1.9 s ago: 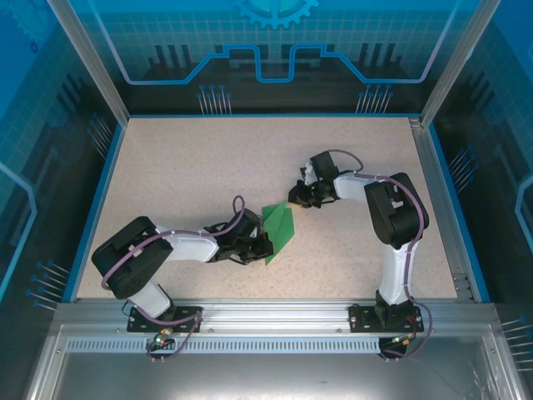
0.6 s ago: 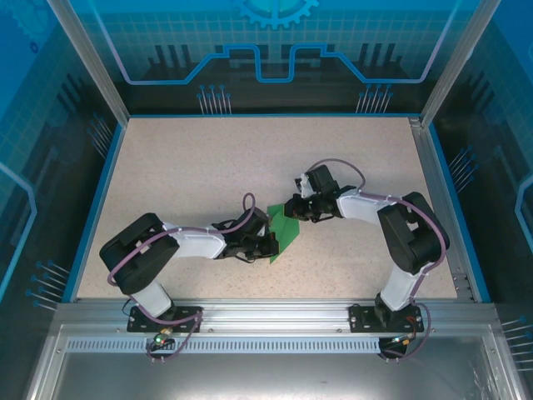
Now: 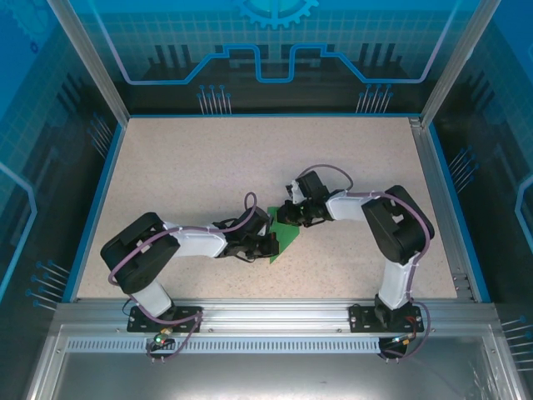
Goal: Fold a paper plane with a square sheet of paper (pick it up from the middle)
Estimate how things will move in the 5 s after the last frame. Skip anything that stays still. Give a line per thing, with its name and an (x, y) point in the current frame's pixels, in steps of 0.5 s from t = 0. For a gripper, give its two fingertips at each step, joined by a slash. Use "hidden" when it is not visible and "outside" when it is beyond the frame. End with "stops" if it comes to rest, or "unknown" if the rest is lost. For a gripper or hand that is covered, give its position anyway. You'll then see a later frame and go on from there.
robot's left gripper: (276, 252)/(276, 252) (274, 253)/(275, 253) (274, 253)/(275, 253) (274, 253)/(275, 253) (265, 257)/(268, 257) (270, 246)/(277, 243) (274, 247)/(280, 245) (274, 248)/(279, 245) (272, 244)/(277, 241) (271, 246)/(276, 244) (273, 253)/(277, 251)
robot's right gripper: (278, 220)/(279, 220) (281, 213)/(283, 214) (295, 186)/(298, 187) (277, 213)/(278, 213) (279, 224)/(279, 224) stops

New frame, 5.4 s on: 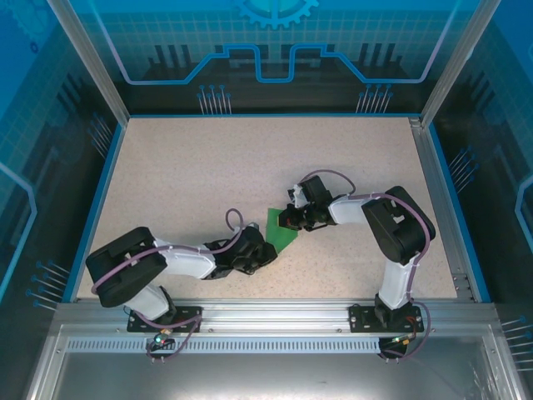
robot's left gripper: (270, 258)/(274, 256) (257, 266)/(261, 264) (271, 245)/(275, 243) (268, 254)/(270, 253) (267, 254)/(270, 253) (271, 243)/(276, 241) (272, 249)/(274, 248) (273, 250)/(274, 249) (277, 251)/(279, 250) (271, 250)/(277, 248) (265, 240)/(273, 238)
robot's right gripper: (279, 225)/(279, 225) (279, 225)/(279, 225) (279, 224)/(280, 225) (282, 219)/(284, 219) (276, 230)/(277, 230) (276, 230)/(277, 230) (276, 230)/(277, 230) (291, 211)/(292, 211) (297, 194)/(299, 195) (307, 223)/(317, 228) (296, 235)/(307, 242)

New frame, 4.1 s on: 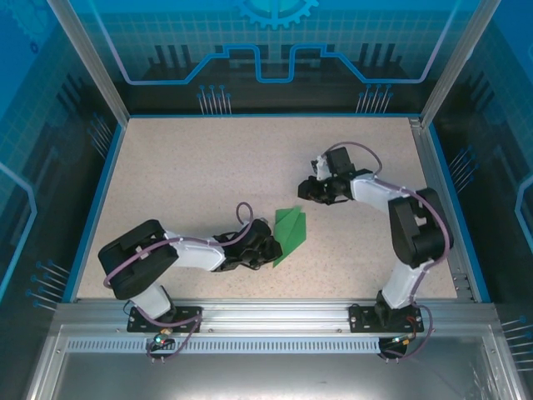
green folded paper: (289, 233) (288, 234) (287, 235) (286, 235) (286, 235) (286, 235) (287, 226) (302, 214) (303, 221) (282, 231) (279, 233)
robot's left gripper: (278, 253)/(280, 252) (266, 243)/(273, 242) (267, 240)/(275, 238) (268, 242)/(276, 240) (268, 244)/(275, 242) (268, 244)/(274, 243) (266, 245)/(272, 243) (248, 238)/(255, 235) (229, 236)/(238, 232) (233, 238)/(243, 233) (245, 238)/(255, 233)
robot's right gripper: (299, 195)/(303, 196) (304, 232)/(315, 238) (295, 239)/(306, 245) (293, 237)/(303, 243) (287, 233)/(296, 239) (280, 230)/(289, 236) (282, 233)/(284, 234) (305, 199)/(308, 199) (291, 221)/(295, 219) (277, 221)/(297, 220) (287, 229)/(291, 229)

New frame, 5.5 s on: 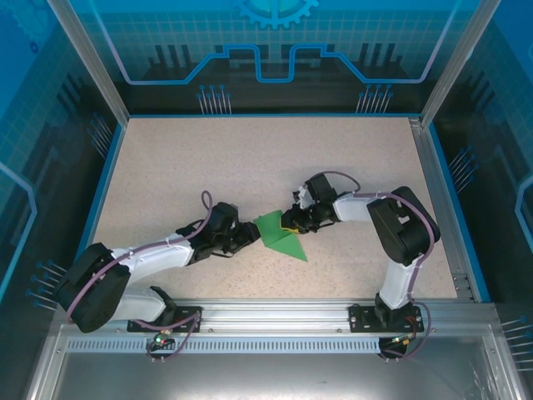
green folded paper: (279, 234) (279, 234) (278, 233) (278, 233) (278, 231) (277, 229) (278, 231) (278, 231) (278, 231) (277, 230) (274, 222)
robot's left gripper: (248, 240)/(258, 234) (250, 240)/(260, 234) (252, 238)/(262, 232) (254, 239)/(265, 232) (256, 237)/(267, 229) (257, 236)/(268, 228) (257, 236)/(268, 228) (256, 234)/(267, 226) (257, 232)/(269, 224) (257, 232)/(269, 224) (252, 232)/(263, 223)
robot's right gripper: (281, 227)/(285, 229) (290, 224)/(296, 228) (285, 236)/(287, 236) (290, 241)/(291, 241) (292, 237)/(294, 238) (290, 229)/(294, 230) (290, 234)/(294, 234) (293, 236)/(295, 237) (292, 232)/(298, 234) (287, 238)/(293, 239) (286, 230)/(287, 230)

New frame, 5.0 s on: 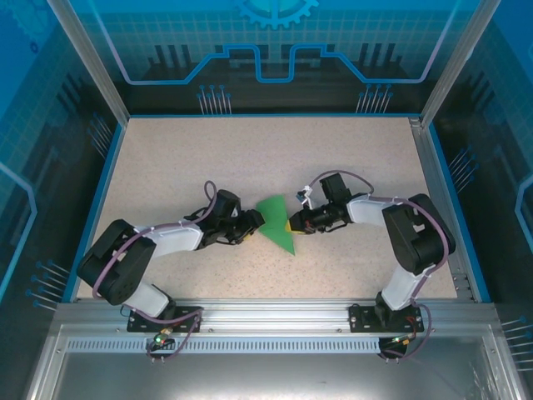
green folded paper: (274, 222) (273, 219) (272, 219) (272, 227) stops
robot's left gripper: (252, 232)/(263, 223) (259, 218)/(266, 209) (260, 215)/(263, 210) (261, 220)/(261, 219) (261, 227)/(262, 226) (260, 229)/(260, 229) (259, 228)/(260, 228) (260, 226)/(261, 225) stops
robot's right gripper: (286, 229)/(287, 230) (284, 225)/(285, 225) (285, 230)/(286, 232) (285, 232)/(288, 234) (295, 224)/(304, 226) (289, 233)/(300, 227) (282, 255)/(290, 243) (274, 252)/(279, 242) (274, 247)/(278, 241) (276, 247)/(280, 239) (279, 242)/(281, 239)

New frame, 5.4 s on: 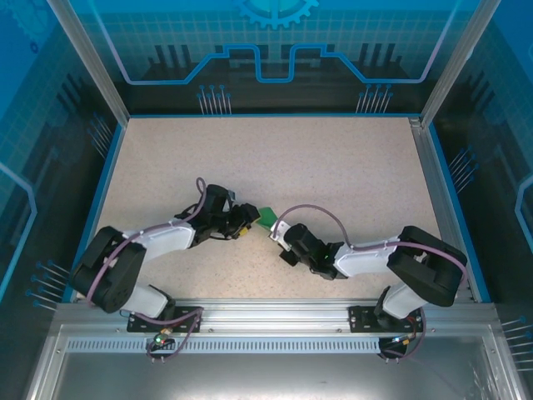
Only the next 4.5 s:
robot's left gripper: (250, 226)/(259, 217) (239, 229)/(251, 218) (239, 231)/(251, 221) (242, 232)/(254, 222) (248, 231)/(259, 223) (257, 232)/(267, 224) (265, 234)/(275, 227) (271, 232)/(281, 225) stops

